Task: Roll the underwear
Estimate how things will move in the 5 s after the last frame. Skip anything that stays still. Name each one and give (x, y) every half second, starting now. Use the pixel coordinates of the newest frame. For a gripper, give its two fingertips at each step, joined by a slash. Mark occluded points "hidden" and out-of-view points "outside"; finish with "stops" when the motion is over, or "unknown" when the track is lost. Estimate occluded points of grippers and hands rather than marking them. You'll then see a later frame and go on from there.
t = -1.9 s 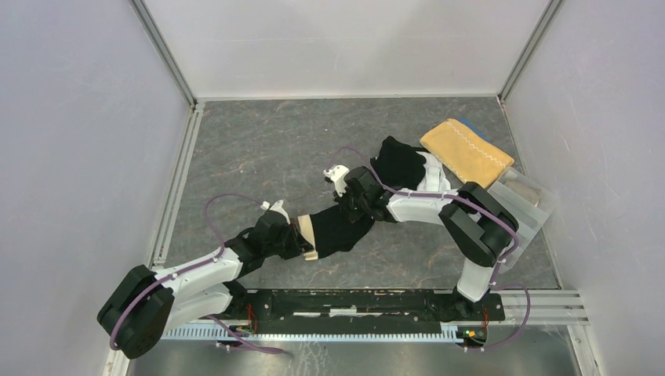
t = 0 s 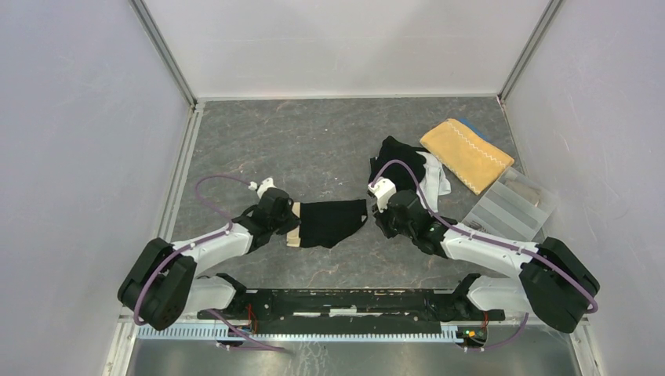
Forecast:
robot's left gripper: (299, 220)/(299, 220) (288, 217)/(298, 212) (275, 246)/(290, 234) (283, 250)/(295, 237) (288, 243)/(292, 238) (286, 238)/(286, 238) stops
robot's right gripper: (376, 221)/(379, 219) (354, 236)/(360, 225) (341, 232)/(347, 219) (343, 231)/(349, 218) (343, 231)/(349, 218) (337, 240)/(343, 220) (327, 259)/(326, 238) (315, 252)/(313, 234) (318, 250)/(316, 234) (320, 242)/(319, 231) (319, 239)/(319, 239)

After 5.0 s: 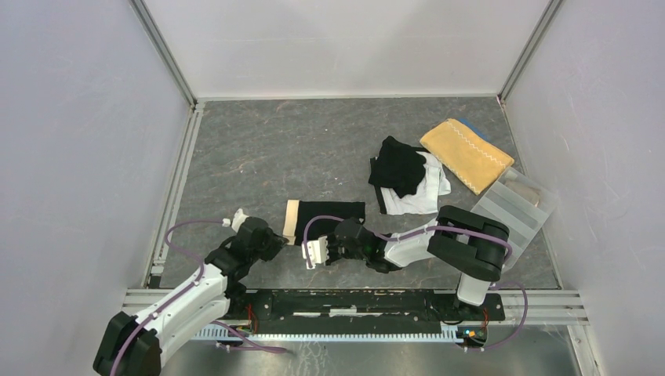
black underwear with beige waistband: (324, 222) (324, 222) (325, 225) (328, 231) (328, 235) (325, 241) (321, 241) (324, 234) (333, 227) (343, 218) (339, 223)
robot's left gripper: (286, 240)/(286, 240) (284, 243)/(291, 235) (284, 240)/(290, 232) (284, 236)/(288, 230) (287, 232)/(287, 232) (279, 234)/(279, 234) (274, 227)/(274, 227) (278, 221)/(278, 221) (289, 207)/(289, 207) (301, 200)/(301, 200) (298, 205)/(298, 205)
robot's right gripper: (319, 239)/(319, 239) (318, 240)/(318, 240) (317, 243)/(317, 243) (316, 250)/(316, 250) (315, 254)/(315, 254) (310, 261)/(310, 261) (305, 258)/(305, 258) (312, 243)/(312, 243) (318, 238)/(318, 238) (328, 226)/(328, 226) (331, 230)/(331, 230)

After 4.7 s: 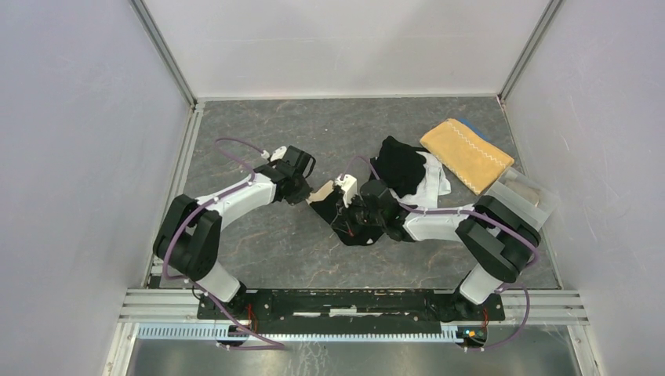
black underwear with beige waistband: (347, 215) (332, 231) (318, 251) (328, 241) (334, 231) (325, 246) (320, 252) (320, 251) (320, 249) stops
robot's left gripper: (305, 196)/(305, 196) (286, 217)/(286, 217) (271, 232)/(271, 232) (281, 224)/(281, 224) (293, 207)/(293, 207) (285, 220)/(285, 220) (269, 228)/(269, 228) (272, 229)/(272, 229) (277, 225)/(277, 225) (285, 219)/(285, 219) (280, 212)/(280, 212)
robot's right gripper: (331, 225)/(331, 225) (321, 246)/(321, 246) (306, 263)/(306, 263) (314, 250)/(314, 250) (324, 238)/(324, 238) (318, 249)/(318, 249) (296, 268)/(296, 268) (304, 262)/(304, 262) (311, 255)/(311, 255) (315, 252)/(315, 252) (307, 251)/(307, 251)

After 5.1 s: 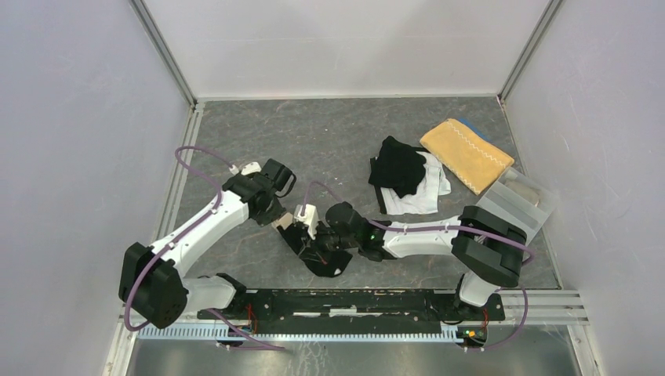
robot's left gripper: (272, 218)/(272, 218) (261, 231)/(261, 231) (267, 223)/(267, 223) (274, 219)/(274, 219) (280, 218)/(280, 218) (284, 212)/(284, 212) (289, 209)/(289, 209) (297, 206)/(297, 206) (302, 203)/(302, 203) (311, 206)/(311, 206) (313, 209)/(313, 209)
robot's right gripper: (299, 256)/(299, 256) (294, 266)/(294, 266) (303, 253)/(303, 253) (311, 245)/(311, 245) (319, 241)/(319, 241) stops

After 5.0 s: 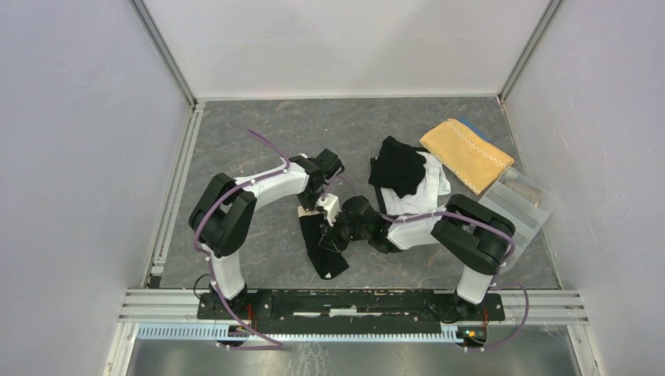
robot's right gripper: (320, 245)/(321, 243) (337, 244)/(341, 239) (327, 243)/(327, 243) (326, 250)/(326, 250) (326, 253)/(326, 253) (326, 253)/(326, 253) (325, 253)/(325, 253) (324, 253)/(324, 253) (329, 251)/(329, 251) (321, 260)/(321, 259) (317, 278)/(317, 278)

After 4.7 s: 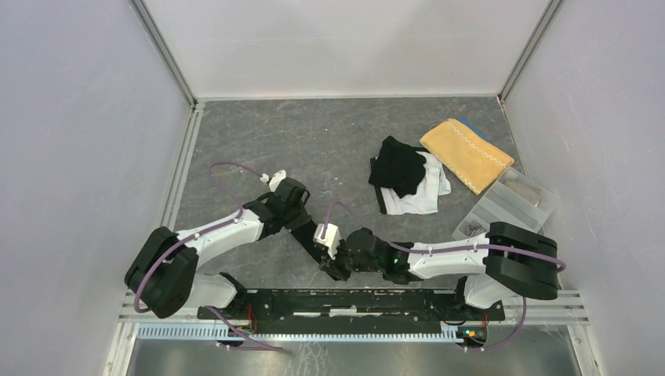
black underwear with beige waistband: (318, 244) (315, 240) (313, 235) (310, 219) (307, 202) (306, 198) (306, 198) (311, 199) (319, 201) stops
robot's left gripper: (308, 217)/(308, 217) (307, 208)/(307, 208) (289, 203)/(289, 203) (276, 203)/(276, 203) (265, 203)/(265, 203) (265, 199)/(265, 199) (269, 200)/(269, 200) (274, 206)/(274, 206) (294, 221)/(294, 221) (311, 233)/(311, 233) (288, 236)/(288, 236)
robot's right gripper: (319, 268)/(319, 268) (320, 276)/(320, 276) (324, 263)/(324, 263) (332, 230)/(332, 230) (330, 192)/(330, 192) (353, 210)/(353, 210) (367, 224)/(367, 224) (371, 227)/(371, 227) (374, 231)/(374, 231) (373, 231)/(380, 226) (344, 224)/(356, 219)

